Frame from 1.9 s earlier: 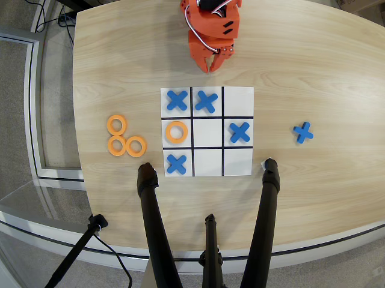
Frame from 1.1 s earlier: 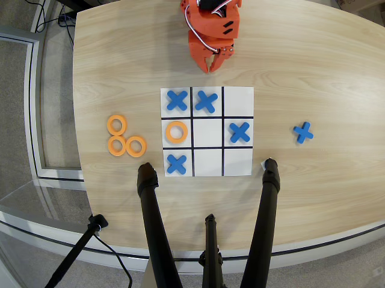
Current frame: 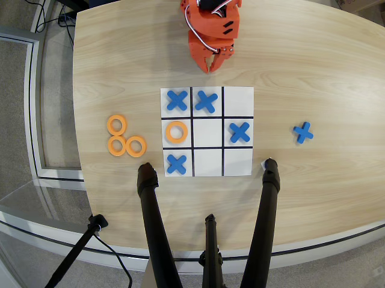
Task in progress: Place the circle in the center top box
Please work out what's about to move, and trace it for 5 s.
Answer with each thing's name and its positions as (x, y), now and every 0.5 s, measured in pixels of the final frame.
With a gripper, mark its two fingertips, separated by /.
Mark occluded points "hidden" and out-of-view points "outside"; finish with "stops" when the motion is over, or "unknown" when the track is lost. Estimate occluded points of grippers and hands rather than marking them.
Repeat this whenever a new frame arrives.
orange ring: (136, 146) (136, 146) (136, 146) hidden hidden hidden hidden hidden hidden hidden (209, 164)
gripper: (206, 69)/(207, 69) (201, 67)/(203, 67) (160, 100)/(180, 107) (141, 145)/(157, 154) (134, 154)/(148, 164) (138, 150)/(151, 160) (142, 143)/(154, 152) (147, 133)/(155, 138) (149, 130)/(150, 131) (149, 172)/(151, 174) (221, 169)/(223, 170)

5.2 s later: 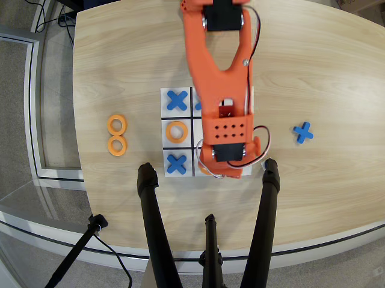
gripper: (217, 166)/(219, 166) (208, 166)/(209, 167) (215, 166)/(217, 166) (212, 168)/(221, 171) (199, 153)/(210, 156) (203, 84)/(213, 85) (203, 82)/(212, 82) (203, 70)/(203, 70) (172, 60)/(172, 60) (149, 17)/(149, 17) (149, 17)/(149, 17)

